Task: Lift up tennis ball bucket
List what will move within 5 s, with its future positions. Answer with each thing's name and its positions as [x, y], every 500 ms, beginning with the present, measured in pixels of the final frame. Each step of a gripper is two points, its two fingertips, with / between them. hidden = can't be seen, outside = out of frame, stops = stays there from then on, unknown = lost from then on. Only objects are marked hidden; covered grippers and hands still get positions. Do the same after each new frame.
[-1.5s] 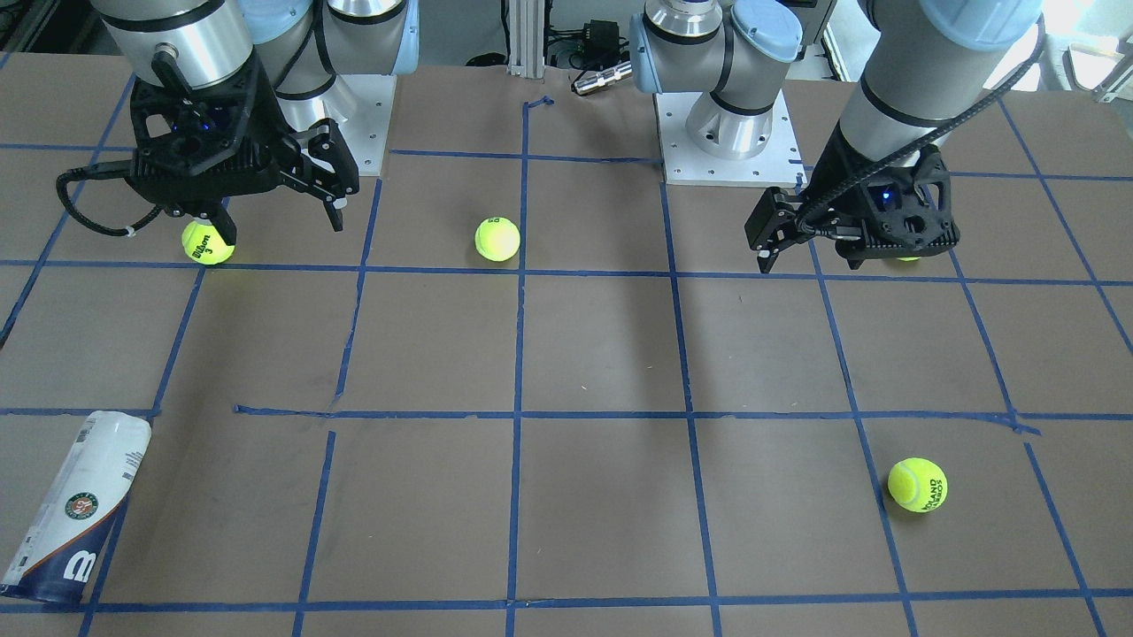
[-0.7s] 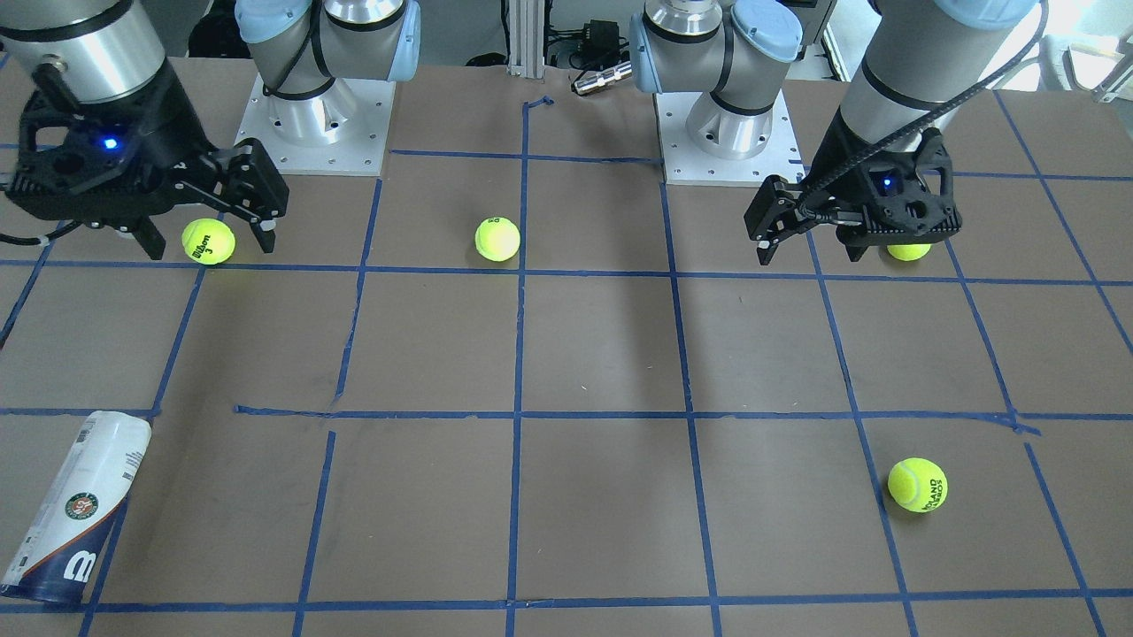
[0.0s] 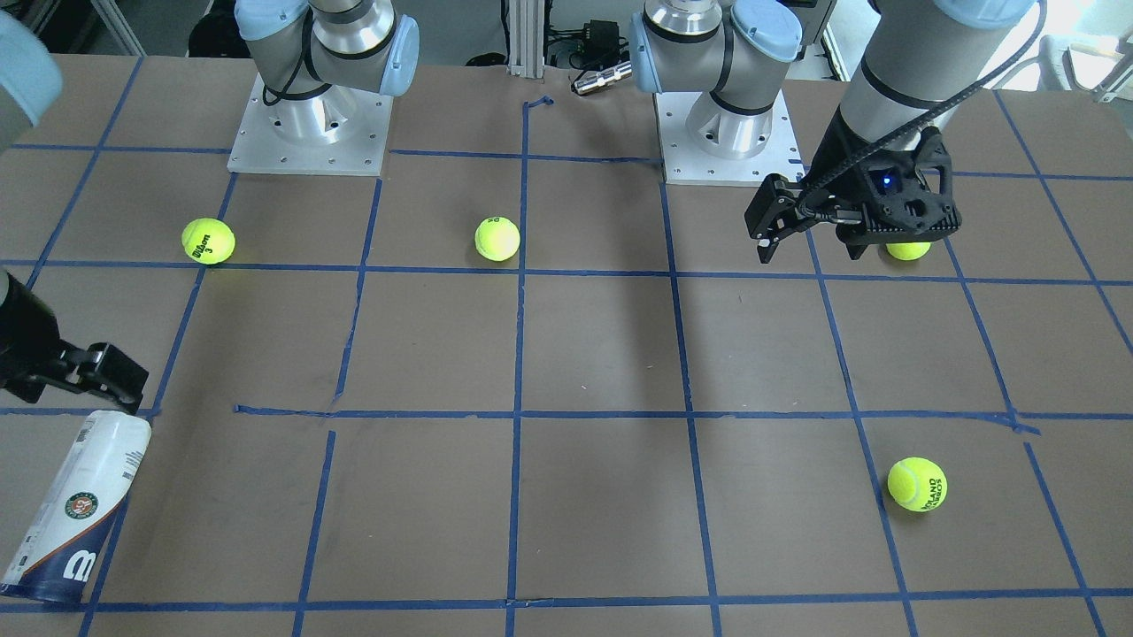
white and blue tennis ball can: [80, 504] [80, 504] [80, 504] [80, 504] [93, 501] [128, 492] [163, 484] [245, 463] [398, 428] [459, 419] [520, 410]
robot's left gripper: [846, 256]/[764, 260] [846, 258]/[764, 263] [847, 259]/[765, 263] [847, 259]/[766, 263] [851, 253]/[769, 258] [864, 255]/[782, 261] [867, 256]/[786, 262] [877, 255]/[795, 262] [941, 248]/[860, 260] [961, 244]/[877, 254] [960, 242]/[876, 252]
robot's right gripper: [125, 435]/[37, 424] [108, 504]/[30, 490] [119, 514]/[45, 502] [127, 513]/[55, 504] [136, 512]/[67, 504] [128, 508]/[82, 503] [155, 493]/[111, 496] [289, 435]/[249, 461] [439, 399]/[421, 440] [533, 378]/[530, 417] [550, 384]/[550, 429]

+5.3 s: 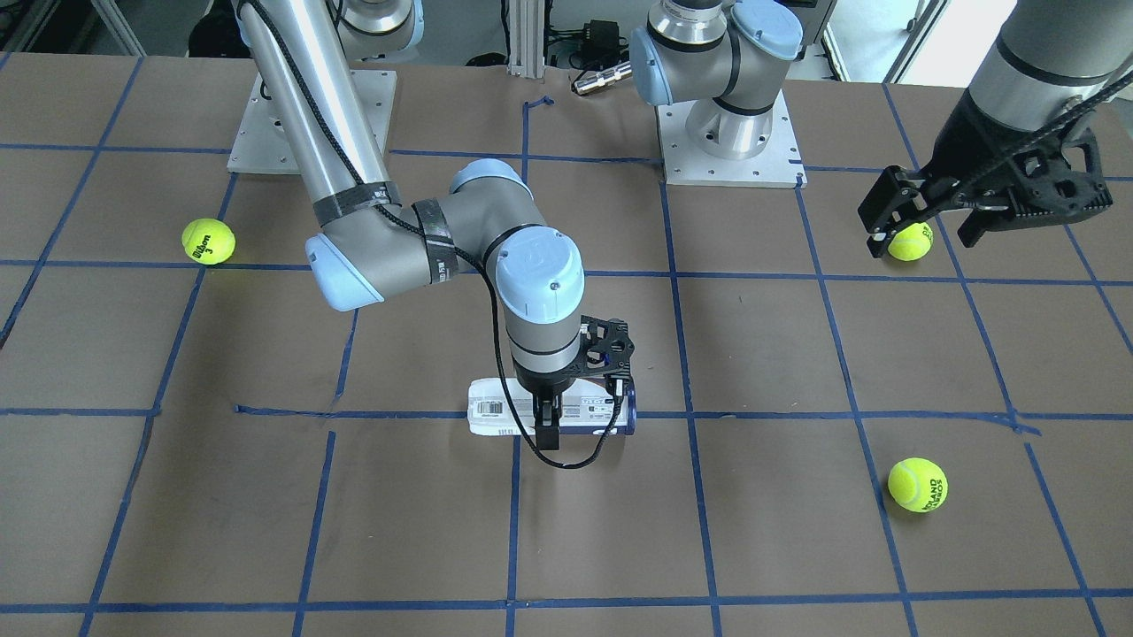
white and blue tennis ball can: [554, 405] [554, 405] [554, 405] [554, 405] [554, 405] [554, 405] [554, 405] [554, 405] [554, 405] [599, 437] [645, 471]
robot's left gripper: [960, 241]/[876, 252] [957, 242]/[873, 252] [935, 252]/[854, 259] [862, 302]/[793, 302] [763, 367]/[709, 356] [706, 414]/[666, 401] [655, 416]/[617, 401] [634, 406]/[599, 393] [618, 394]/[588, 384] [604, 397]/[597, 395] [621, 439]/[621, 439]
robot's right gripper: [551, 378]/[550, 434] [550, 372]/[548, 432] [505, 348]/[481, 414] [396, 255]/[338, 320] [343, 185]/[260, 230] [324, 172]/[228, 181] [308, 185]/[210, 183] [300, 198]/[202, 196] stops

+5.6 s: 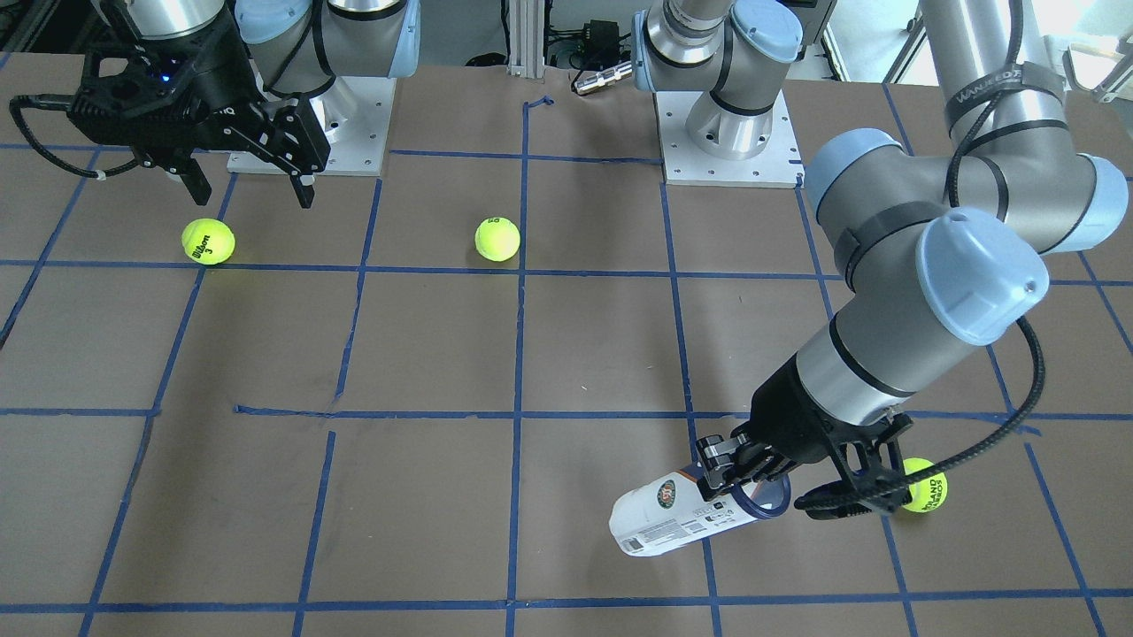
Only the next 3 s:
white and blue tennis ball can: [697, 508] [687, 493] [676, 478] [671, 471] stops
robot's left gripper: [701, 492]/[701, 492] [697, 489]/[697, 489] [658, 473]/[658, 473] [658, 461]/[634, 457] [697, 441]/[613, 430] [777, 378]/[682, 371] [882, 301]/[789, 303]

